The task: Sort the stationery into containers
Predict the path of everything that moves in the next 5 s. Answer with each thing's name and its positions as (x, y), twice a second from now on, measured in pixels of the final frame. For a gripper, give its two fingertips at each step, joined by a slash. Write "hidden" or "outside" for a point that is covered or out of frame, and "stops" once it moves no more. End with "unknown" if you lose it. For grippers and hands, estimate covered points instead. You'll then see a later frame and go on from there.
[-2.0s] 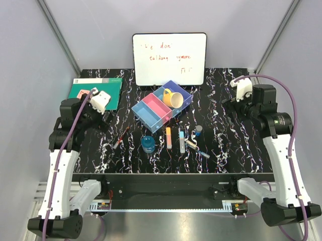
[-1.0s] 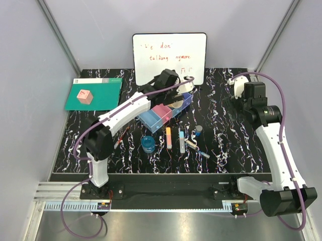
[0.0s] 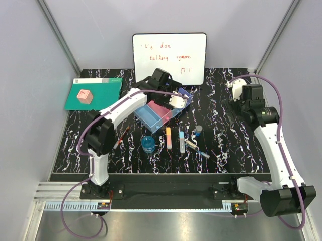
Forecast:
yellow mug: hidden hidden hidden (173, 99) (172, 100) (171, 99) (170, 92) (153, 79) (122, 77) (112, 80) (106, 83)
robot's left gripper: (171, 85)/(166, 100) (180, 81)/(176, 97) (184, 85)/(179, 98) (182, 87)/(176, 97) (177, 94)/(176, 95) (174, 93)/(174, 94) (173, 86)/(172, 87) (151, 67)/(151, 68) (116, 71)/(116, 71) (103, 78)/(103, 78) (100, 79)/(100, 79)

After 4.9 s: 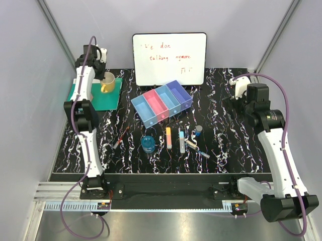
yellow mug: (107, 82) (103, 85) (99, 87) (97, 88) stops
robot's left gripper: (101, 79)/(101, 79) (96, 83)/(97, 83) (92, 83)/(93, 83) (87, 85)/(95, 85) (88, 83)/(96, 83) (90, 85)/(98, 84) (90, 83)/(99, 83) (116, 88)/(125, 91) (124, 98)/(131, 100) (127, 104)/(134, 107) (130, 109)/(137, 111)
robot's right gripper: (230, 112)/(249, 104) (230, 113)/(249, 106) (230, 114)/(248, 106) (229, 114)/(248, 106) (227, 112)/(245, 105) (226, 111)/(244, 103) (226, 111)/(244, 103) (216, 106)/(232, 98) (200, 93)/(211, 86) (185, 88)/(194, 81) (183, 93)/(191, 87)

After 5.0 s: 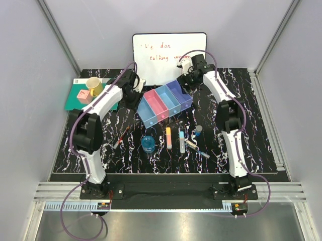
blue, pink and purple organizer tray: (162, 103) (164, 106) (167, 107) (169, 103) (169, 103) stops
robot's left gripper: (130, 108)/(136, 111) (132, 108)/(138, 110) (132, 108)/(138, 110) (132, 108)/(138, 111) (132, 108)/(138, 111) (131, 106)/(137, 109) (131, 105)/(138, 108) (132, 103)/(138, 107) (128, 100)/(139, 107) (124, 103)/(138, 114) (124, 104)/(137, 115)
robot's right gripper: (183, 93)/(191, 87) (185, 100)/(190, 97) (192, 106)/(195, 104) (197, 103)/(197, 103) (195, 106)/(195, 106) (195, 110)/(195, 110) (194, 111)/(198, 111) (192, 105)/(201, 102) (192, 110)/(204, 101) (196, 130)/(206, 119) (195, 132)/(203, 123)

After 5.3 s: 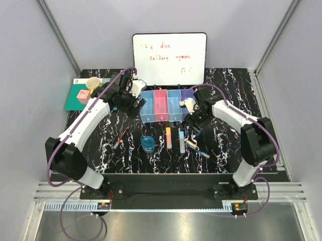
small blue and grey bottle: (198, 131) (198, 128) (197, 123) (186, 110) (176, 99) (174, 93) (173, 93) (173, 93) (174, 92) (175, 91) (174, 82)
robot's left gripper: (124, 104)/(137, 115) (124, 104)/(137, 115) (128, 104)/(141, 115) (150, 88)/(158, 100) (167, 91)/(166, 100) (172, 95)/(168, 102) (174, 95)/(172, 99) (174, 95)/(172, 98) (175, 93)/(173, 95) (176, 89)/(174, 91) (173, 87)/(171, 89)
robot's right gripper: (195, 133)/(202, 125) (196, 133)/(200, 129) (196, 121)/(200, 117) (185, 105)/(188, 100) (179, 102)/(180, 95) (176, 97)/(177, 91) (175, 98)/(176, 91) (176, 98)/(177, 91) (176, 99)/(178, 93) (176, 100)/(180, 88) (175, 108)/(181, 90)

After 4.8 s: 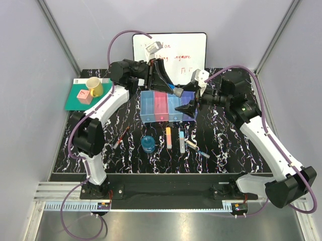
small blue and grey bottle: (175, 90) (172, 72) (163, 72) (150, 85) (144, 94) (148, 101) (149, 101) (147, 100) (146, 99) (145, 99) hidden
robot's left gripper: (175, 89)/(173, 91) (171, 81)/(169, 83) (167, 60)/(169, 63) (144, 85)/(148, 88) (141, 95)/(144, 97) (145, 100)/(148, 103) (147, 100)/(150, 103) (145, 98)/(148, 101) (144, 97)/(149, 102) (146, 85)/(151, 91) (140, 118)/(147, 133)
robot's right gripper: (175, 108)/(181, 90) (175, 108)/(181, 90) (175, 109)/(181, 90) (182, 106)/(191, 89) (185, 111)/(193, 94) (185, 111)/(193, 94) (185, 112)/(194, 95) (185, 113)/(194, 95) (185, 112)/(194, 95) (186, 113)/(195, 95) (188, 114)/(196, 96)

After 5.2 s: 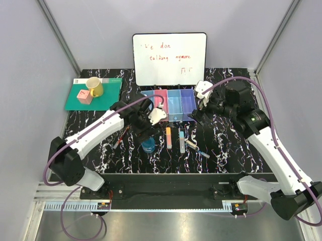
round blue jar: (148, 144) (148, 144) (148, 144) (148, 144) (150, 140) (155, 117) (152, 96) (165, 96) (171, 99) (173, 99) (175, 98)
robot's left gripper: (140, 125)/(147, 140) (142, 133)/(148, 149) (144, 135)/(150, 150) (145, 137)/(150, 151) (146, 139)/(150, 149) (151, 109)/(157, 120) (144, 91)/(154, 103) (159, 91)/(168, 107) (165, 92)/(173, 109) (168, 93)/(176, 110) (168, 91)/(177, 108)
robot's right gripper: (188, 114)/(197, 97) (189, 115)/(197, 97) (189, 115)/(197, 97) (189, 115)/(197, 97) (189, 117)/(198, 99) (186, 114)/(197, 100) (179, 104)/(186, 94) (178, 100)/(175, 95) (181, 102)/(175, 97) (181, 102)/(175, 97) (181, 99)/(179, 98)

